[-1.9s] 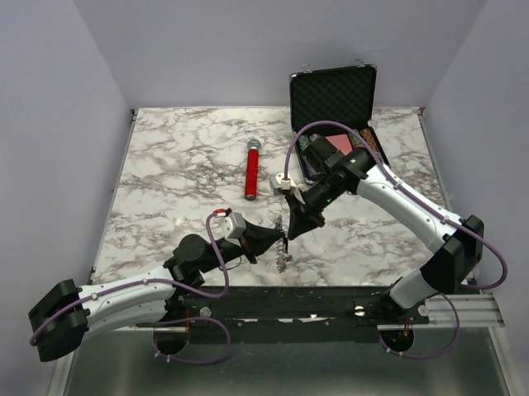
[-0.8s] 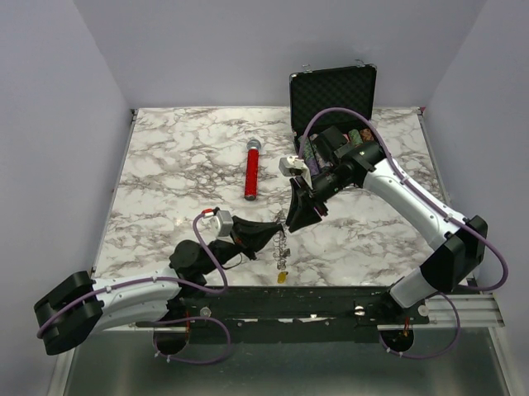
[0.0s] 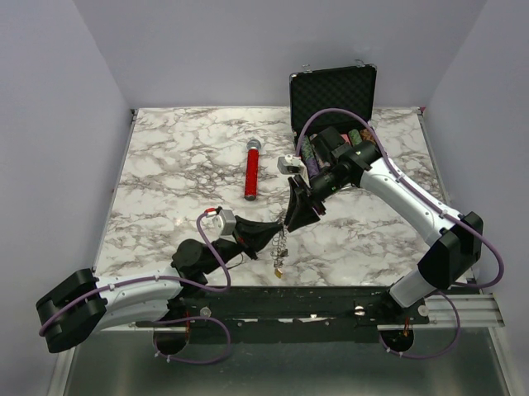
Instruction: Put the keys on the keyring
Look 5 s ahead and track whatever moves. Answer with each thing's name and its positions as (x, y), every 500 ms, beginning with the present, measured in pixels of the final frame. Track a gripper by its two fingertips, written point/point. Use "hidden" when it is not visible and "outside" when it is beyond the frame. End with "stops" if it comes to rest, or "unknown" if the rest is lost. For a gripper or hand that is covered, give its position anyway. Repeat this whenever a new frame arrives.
robot's left gripper: (282, 224)/(282, 224) (282, 224)/(282, 224) (282, 223)/(282, 223) (282, 223)/(282, 223) (282, 223)/(282, 223) (267, 219)/(277, 238) (269, 222)/(278, 240) (279, 223)/(283, 232) (284, 224)/(285, 227) stops

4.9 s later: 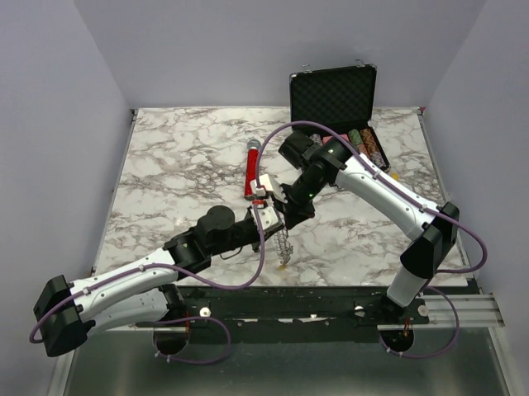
large metal keyring with yellow tag: (281, 238) (274, 245) (277, 239) (276, 237) (275, 234) (273, 234) (271, 242) (279, 241) (254, 216) (211, 198) (185, 190)
robot's left gripper: (284, 226)/(284, 226) (276, 231)/(276, 231) (276, 224)/(276, 224) (277, 221)/(277, 221) (275, 219)/(275, 219) (275, 217)/(275, 217) (274, 226)/(274, 226) (278, 228)/(278, 228) (247, 188)/(247, 188) (196, 165)/(196, 165) (167, 170)/(167, 170)
robot's right gripper: (287, 228)/(287, 228) (287, 237)/(285, 231) (287, 225)/(285, 216) (283, 223)/(282, 218) (281, 222)/(281, 222) (279, 222)/(279, 222) (281, 221)/(281, 221) (283, 221)/(282, 218) (324, 206)/(325, 192) (337, 205)/(344, 192) (338, 205)/(345, 192)

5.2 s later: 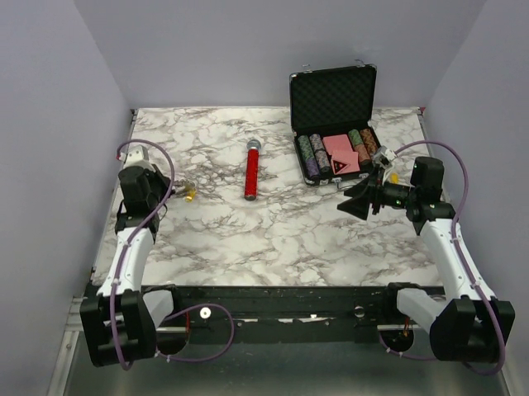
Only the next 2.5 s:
large metal keyring with yellow tag: (179, 190) (180, 208) hidden (178, 207) stops
robot's left gripper: (168, 178)/(168, 178) (171, 207)/(182, 201) (188, 217)/(208, 211) (186, 201)/(210, 202) (182, 210)/(207, 212) (183, 212)/(208, 214)
robot's right gripper: (339, 205)/(345, 192) (339, 205)/(345, 192) (340, 205)/(347, 192) (354, 174)/(372, 168) (363, 170)/(385, 169) (364, 171)/(386, 170)

